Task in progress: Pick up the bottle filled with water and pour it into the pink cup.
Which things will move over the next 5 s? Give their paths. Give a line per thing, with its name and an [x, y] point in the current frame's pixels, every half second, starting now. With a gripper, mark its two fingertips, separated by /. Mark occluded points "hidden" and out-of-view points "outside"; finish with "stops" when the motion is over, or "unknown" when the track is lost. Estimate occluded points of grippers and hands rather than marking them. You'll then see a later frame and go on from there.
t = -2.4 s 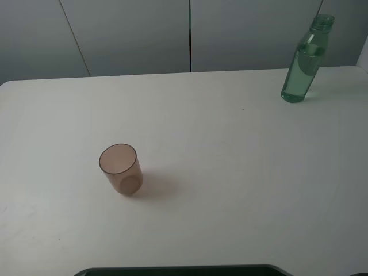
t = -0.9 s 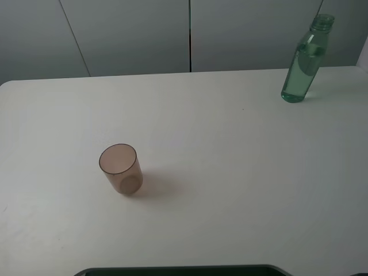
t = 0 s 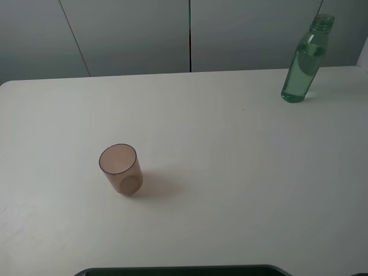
green transparent bottle: [306, 60] [306, 60] [306, 60] [307, 60] [307, 60] [307, 59] [306, 58] [306, 54] [302, 37] [272, 37] [232, 60]
robot gripper: outside outside [301, 54]/[332, 56] [296, 55]/[327, 56] [289, 56]/[321, 56] [285, 58]/[315, 57] [288, 60]/[313, 60] [289, 57]/[312, 57] [284, 41]/[310, 41] [252, 46]/[284, 43] [214, 77]/[246, 62]

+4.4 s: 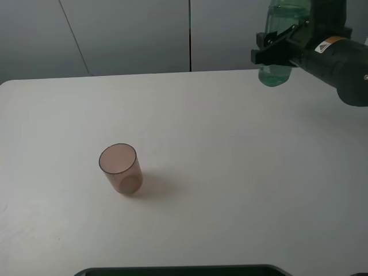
green transparent bottle: [284, 30] [241, 54] [211, 74] [198, 88] [189, 96] [185, 96] [180, 96] [175, 104] [177, 106] [179, 106] [181, 107]
robot gripper: [264, 37]/[296, 37] [221, 69]/[254, 57] [199, 96]/[228, 75] [191, 110]/[213, 80] [186, 119]/[201, 82] [185, 119]/[194, 80] [184, 120]/[188, 78] [180, 126]/[179, 83] [185, 126]/[179, 83] [187, 127]/[180, 84] [189, 127]/[182, 84]

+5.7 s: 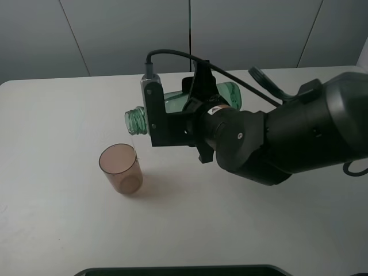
green transparent bottle: [185, 108] [178, 99] [177, 98] [174, 97] [171, 97] [171, 97] [170, 97] [169, 97] [169, 96] [170, 94] [171, 92]
robot gripper: [192, 128]/[185, 85] [185, 119]/[179, 76] [185, 118]/[177, 75] [183, 118]/[174, 74] [181, 117]/[171, 74] [181, 117]/[170, 74] [181, 117]/[170, 74] [179, 116]/[167, 74] [180, 116]/[168, 73] [181, 114]/[168, 71] [182, 112]/[169, 69]

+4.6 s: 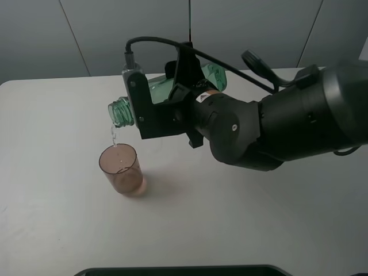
green transparent bottle: [170, 94] [171, 92] [171, 92] [171, 92] [169, 91] [167, 91] [167, 91] [169, 89] [170, 86] stops
robot gripper: [181, 113]/[168, 71] [182, 112]/[169, 69] [182, 112]/[169, 69] [182, 112]/[169, 69] [181, 111]/[167, 68] [180, 110]/[165, 68] [180, 110]/[165, 68] [182, 108]/[167, 66] [183, 105]/[167, 63] stops

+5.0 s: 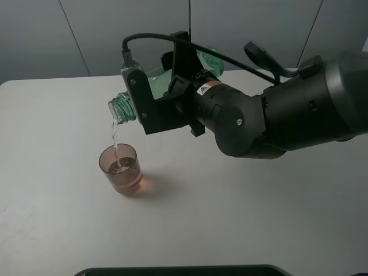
green transparent bottle: [168, 84] [168, 83] [167, 83] [167, 82] [166, 81] [166, 76] [166, 63] [178, 50] [242, 30] [265, 42] [277, 63]
robot gripper: [182, 103]/[166, 62] [182, 102]/[165, 61] [182, 102]/[164, 60] [181, 101]/[163, 60] [181, 100]/[163, 59] [177, 96]/[166, 57] [167, 86]/[175, 51] [170, 70]/[195, 44] [226, 34]/[256, 29] [249, 44]/[277, 43] [262, 70]/[286, 67]

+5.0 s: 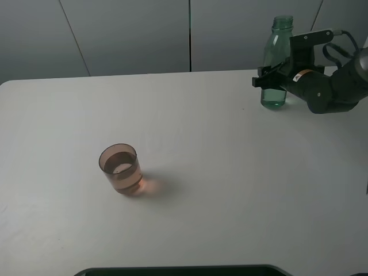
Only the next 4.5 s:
robot gripper: [262, 70]/[286, 67] [261, 70]/[286, 67] [261, 67]/[287, 65] [259, 55]/[291, 54] [264, 37]/[298, 34] [287, 12]/[321, 6] [316, 45]/[348, 28] outside outside outside

